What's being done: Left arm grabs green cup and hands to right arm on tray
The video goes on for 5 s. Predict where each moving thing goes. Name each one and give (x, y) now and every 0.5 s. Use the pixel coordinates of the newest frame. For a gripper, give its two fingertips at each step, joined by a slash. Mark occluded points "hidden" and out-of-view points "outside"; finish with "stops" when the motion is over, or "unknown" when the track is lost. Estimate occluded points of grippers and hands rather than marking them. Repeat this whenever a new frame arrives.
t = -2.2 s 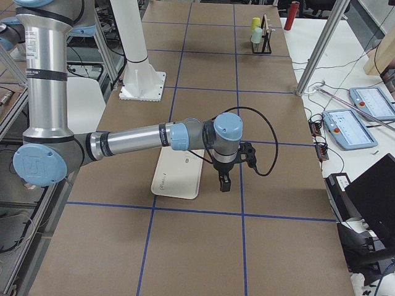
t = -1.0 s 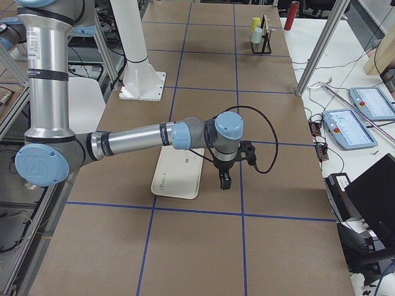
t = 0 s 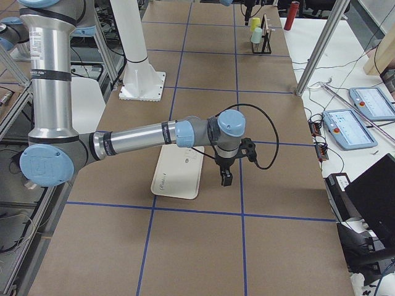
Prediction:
pale green cup: (256, 36) (256, 36) (256, 36) (256, 36) (257, 34) (261, 29) (256, 24) (249, 18) (241, 12) (237, 12) (235, 15)
robot's left gripper: (247, 24)/(245, 30) (252, 30)/(250, 37) (254, 31)/(252, 38) (255, 32)/(253, 39) (255, 33)/(253, 39) (258, 27)/(257, 32) (255, 14)/(254, 19) (244, 9)/(245, 13) (235, 10)/(238, 11) (231, 12)/(234, 10) (229, 15)/(234, 12)
robot's right gripper: (219, 164)/(224, 183) (218, 164)/(224, 183) (218, 164)/(224, 183) (218, 164)/(224, 183) (218, 164)/(224, 183) (218, 164)/(224, 183) (220, 162)/(226, 181) (227, 151)/(232, 170) (236, 131)/(240, 149) (239, 110)/(239, 128) (233, 95)/(232, 112)

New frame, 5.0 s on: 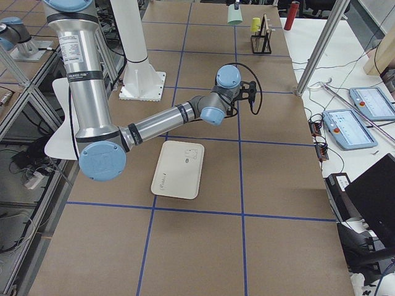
pale green cup: (235, 15) (228, 18) (221, 21) (215, 24) (210, 26) (206, 27) (202, 27) (202, 27) (201, 28) stops
robot's left gripper: (229, 16)/(234, 12) (223, 27)/(229, 21) (217, 29)/(224, 21) (209, 28)/(216, 19) (204, 30)/(212, 21) (199, 30)/(206, 21) (197, 31)/(205, 22) (197, 31)/(205, 22) (196, 32)/(204, 24) (195, 32)/(205, 21) (197, 30)/(207, 17)
robot's right gripper: (232, 93)/(231, 111) (225, 78)/(223, 96) (218, 55)/(216, 74) (212, 41)/(209, 59) (206, 35)/(203, 52) (204, 32)/(200, 48) (202, 31)/(198, 47) (198, 31)/(196, 41) (196, 35)/(196, 37) stops

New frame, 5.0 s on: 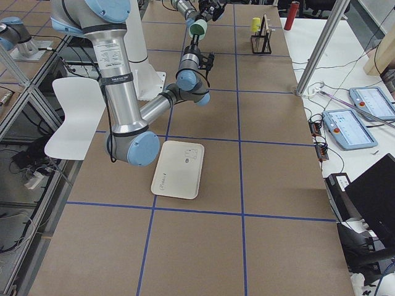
pale green cup: (198, 29) (200, 56) (202, 74) hidden hidden hidden (212, 149) (199, 152) (190, 156) (182, 160) (180, 163)
robot's left gripper: (197, 30)/(208, 17) (209, 29)/(217, 17) (221, 30)/(228, 20) (225, 31)/(232, 23) stops
robot's right gripper: (196, 37)/(196, 37) (197, 62)/(197, 62) (208, 101)/(208, 101) (222, 121)/(222, 122) (236, 141)/(235, 141) (227, 155)/(227, 155) (209, 153)/(209, 154) (198, 156)/(198, 157) (187, 160)/(187, 161) (181, 166)/(181, 166) (179, 167)/(179, 168)

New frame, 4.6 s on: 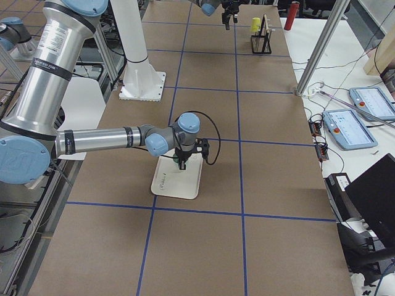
robot's left gripper: (226, 32)/(233, 26) (226, 32)/(233, 26) (229, 29)/(235, 22) (232, 21)/(236, 16) (237, 8)/(237, 9) (229, 3)/(227, 9) outside/(219, 5) outside/(217, 1) stops
robot's right gripper: (180, 167)/(180, 167) (179, 167)/(179, 168) (185, 151)/(185, 165) (202, 141)/(202, 159) (215, 142)/(215, 160) (224, 141)/(224, 159) (225, 146)/(225, 164) (222, 151)/(222, 169) (220, 154)/(220, 173) stops

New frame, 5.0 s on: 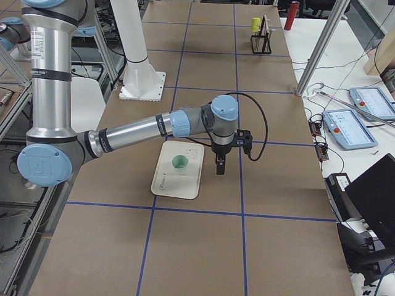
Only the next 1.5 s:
robot's right gripper: (219, 155)/(220, 174) (219, 155)/(220, 174) (219, 156)/(219, 175) (213, 163)/(212, 182)

